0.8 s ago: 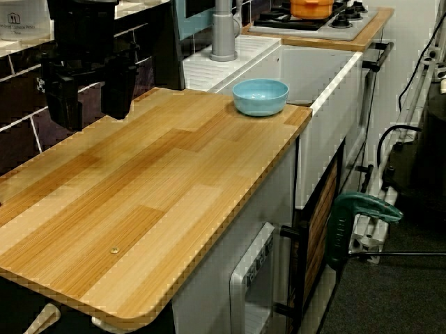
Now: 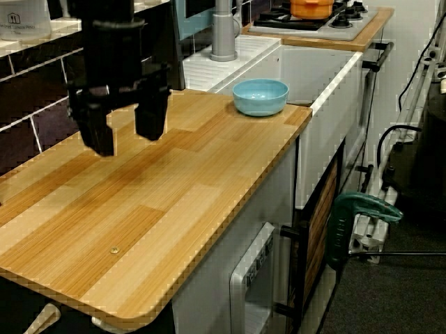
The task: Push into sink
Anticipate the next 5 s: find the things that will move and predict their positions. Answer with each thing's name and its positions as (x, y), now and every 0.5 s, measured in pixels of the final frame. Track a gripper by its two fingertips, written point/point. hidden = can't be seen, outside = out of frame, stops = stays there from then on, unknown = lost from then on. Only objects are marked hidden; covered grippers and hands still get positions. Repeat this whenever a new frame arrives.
light blue bowl: (260, 97) (260, 97) (260, 97) (260, 97) (260, 97) (260, 97) (260, 97) (260, 97) (257, 95) (254, 93) (251, 91)
black robot gripper: (102, 154)/(149, 138) (146, 164)/(183, 152) (159, 148)/(196, 137) (170, 136)/(207, 128) (185, 133)/(222, 125) (200, 129)/(238, 124) (216, 126)/(256, 123) (232, 123)/(275, 123) (237, 118)/(279, 118) (239, 114)/(279, 112) (240, 109)/(279, 106)

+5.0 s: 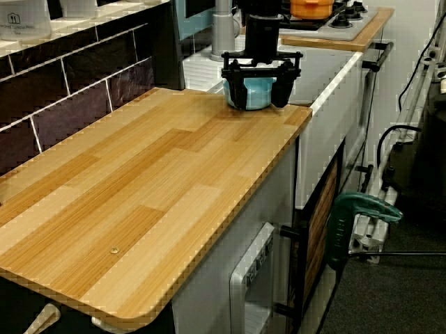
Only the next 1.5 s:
black robot gripper: (240, 109)/(279, 106) (244, 102)/(283, 101) (246, 98)/(284, 97) (244, 97)/(283, 96)

